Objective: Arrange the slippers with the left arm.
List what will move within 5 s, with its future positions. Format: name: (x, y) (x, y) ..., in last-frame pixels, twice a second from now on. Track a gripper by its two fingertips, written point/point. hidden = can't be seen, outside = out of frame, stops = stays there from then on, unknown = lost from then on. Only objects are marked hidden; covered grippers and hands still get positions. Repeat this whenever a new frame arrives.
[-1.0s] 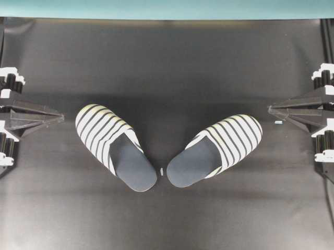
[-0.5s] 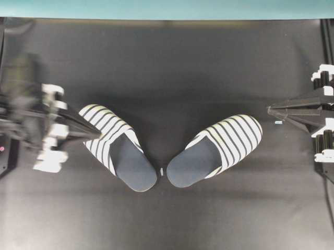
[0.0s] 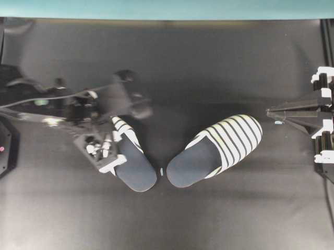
striped slipper: (115, 146) (115, 146) (115, 146) (115, 142) (115, 135) (122, 134) (128, 133) (135, 133) (139, 133) stops
robot's left gripper: (116, 133)/(118, 137) (108, 113)/(124, 141) (105, 114)/(122, 140) (105, 122)/(113, 136) (117, 117)/(118, 120) (137, 98)/(138, 102) (140, 111)/(140, 114) (139, 116)/(139, 120) (142, 106)/(144, 138) (191, 113)/(180, 148) (230, 126)/(210, 153)

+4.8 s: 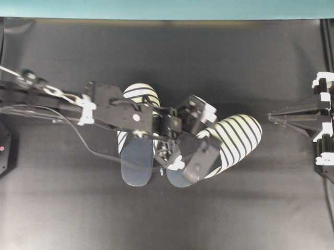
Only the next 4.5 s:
striped slipper: (216, 151) (216, 151) (213, 149) (205, 135) (191, 122) (184, 126) (183, 130) (182, 133) (183, 129) (183, 129)
robot's left gripper: (216, 121)/(198, 150) (237, 130)/(217, 154) (229, 136)/(226, 139) (224, 113)/(223, 117) (196, 106)/(196, 110) (188, 106)/(188, 109) (184, 110)/(184, 114) (184, 113)/(184, 118) (185, 102)/(189, 132) (195, 110)/(195, 147)

